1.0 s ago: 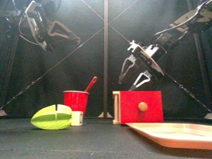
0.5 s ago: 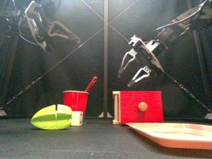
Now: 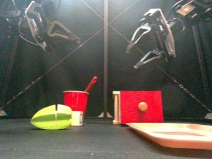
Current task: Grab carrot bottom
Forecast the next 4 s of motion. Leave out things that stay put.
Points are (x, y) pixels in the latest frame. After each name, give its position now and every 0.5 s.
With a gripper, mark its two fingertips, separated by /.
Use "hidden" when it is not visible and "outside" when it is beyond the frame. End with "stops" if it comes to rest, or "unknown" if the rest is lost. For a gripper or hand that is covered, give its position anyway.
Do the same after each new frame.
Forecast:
right gripper: (127, 52)/(135, 68) (156, 55)/(169, 68) outside outside outside outside outside outside outside

